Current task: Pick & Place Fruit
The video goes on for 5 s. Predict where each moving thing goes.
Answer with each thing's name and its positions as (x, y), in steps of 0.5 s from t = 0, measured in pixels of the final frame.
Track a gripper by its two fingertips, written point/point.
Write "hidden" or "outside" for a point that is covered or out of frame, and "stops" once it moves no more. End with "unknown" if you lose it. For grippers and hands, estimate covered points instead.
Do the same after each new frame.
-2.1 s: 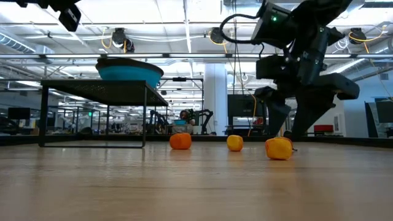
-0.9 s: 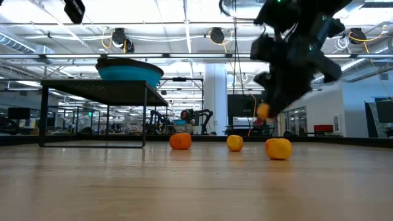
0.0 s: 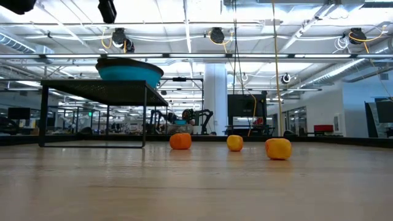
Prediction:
orange fruit with stem: hidden hidden hidden hidden (236, 6) (238, 12) (237, 13) (235, 15) (234, 17) (233, 19) (235, 29)
robot's left gripper: outside outside outside outside (223, 14)/outside (221, 15)/outside (221, 16)/outside (219, 17)/outside (226, 22)/(233, 3) (230, 25)/(238, 7) (233, 35)/(243, 17)
robot's right gripper: outside outside outside (233, 0)/outside (232, 13)/(232, 12) (234, 18)/(232, 16) (233, 19)/(232, 18) (231, 20)/(230, 20) (231, 23)/(230, 22) (230, 24)/(229, 25) (230, 36)/(229, 35)

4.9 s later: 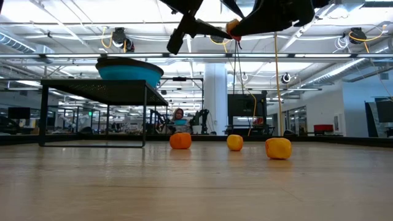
orange fruit with stem: (235, 29) (235, 30) (235, 33) (231, 37) (198, 26) (146, 23) (123, 46) hidden hidden hidden hidden
robot's left gripper: (234, 34)/(244, 17) (233, 40)/(243, 22) (233, 39)/(242, 25) (234, 38)/(239, 31) (199, 28)/(202, 23) (148, 25)/(151, 23) (120, 49)/(123, 49) (108, 63)/(111, 63) (108, 64)/(112, 63) (109, 69)/(116, 68) (103, 51)/(113, 46)
robot's right gripper: (230, 36)/(229, 36) (230, 37)/(229, 36) (231, 39)/(230, 39) (238, 45)/(235, 44) (264, 63)/(259, 63) (262, 53)/(262, 53) (266, 37)/(266, 37) (269, 28)/(269, 28) stops

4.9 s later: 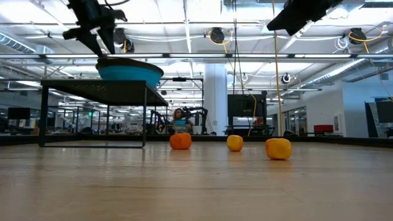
deep orange fruit: (181, 141) (181, 141) (181, 141) (181, 141) (181, 141) (181, 141) (181, 141) (181, 141) (180, 139) (179, 125) (178, 112)
robot's left gripper: (104, 58)/(114, 54) (106, 16)/(109, 9) (106, 3)/(106, 3) (92, 10)/(91, 9) outside outside outside outside outside outside outside
robot's right gripper: (268, 28)/(268, 28) (273, 19)/(272, 19) (255, 29)/(255, 29) (217, 49)/(217, 49) (191, 70)/(191, 70) (182, 95)/(182, 96) (177, 117)/(178, 119) (175, 134)/(177, 134) (177, 148)/(179, 147) (175, 147)/(177, 146) (172, 134)/(174, 135)

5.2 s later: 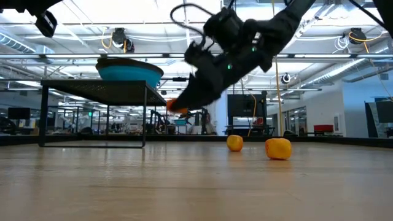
deep orange fruit: (177, 106) (184, 45) (189, 20) (192, 8) hidden hidden hidden hidden hidden hidden hidden
robot's right gripper: (170, 108)/(172, 110) (175, 39)/(177, 45) (186, 14)/(186, 22) outside/(184, 6) outside outside outside outside outside outside outside

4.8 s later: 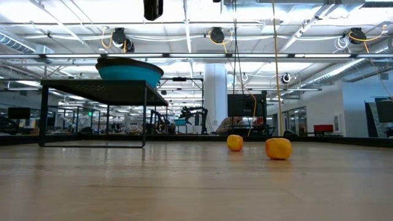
deep orange fruit: hidden (176, 4) (142, 20) (135, 37) (128, 54) hidden hidden hidden hidden hidden hidden
robot's left gripper: outside (185, 13)/outside (151, 30)/(155, 20) (136, 31)/(140, 27) (134, 54)/(138, 52) (119, 65)/(124, 64) (115, 70)/(119, 70) (114, 70)/(120, 70) (115, 32)/(122, 27) (93, 12)/outside (96, 21)/(97, 3)
robot's right gripper: outside outside/(189, 10) (203, 32)/(201, 39) (201, 34)/(201, 34) (219, 6)/(218, 6) (231, 0)/(231, 0) (231, 0)/(231, 1) outside (231, 0)/(231, 0) (239, 12)/(239, 12) (238, 25)/(238, 26)

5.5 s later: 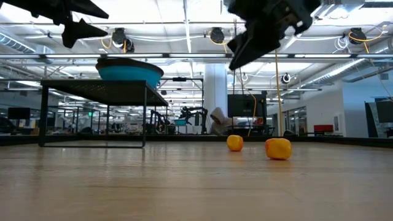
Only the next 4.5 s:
small yellow fruit: (235, 143) (235, 143) (235, 143) (235, 143) (233, 141) (219, 91) hidden hidden hidden hidden
robot's left gripper: (109, 35)/(110, 19) (102, 37)/(101, 21) (100, 42)/(98, 27) (100, 42)/(98, 27) (100, 43)/(98, 27) (103, 38)/(102, 18) outside outside outside outside
robot's right gripper: (234, 66)/(231, 68) (231, 96)/(221, 99) (239, 136)/(225, 134) (240, 150)/(225, 146) (236, 149)/(228, 146) (217, 95)/(213, 96) outside outside outside outside

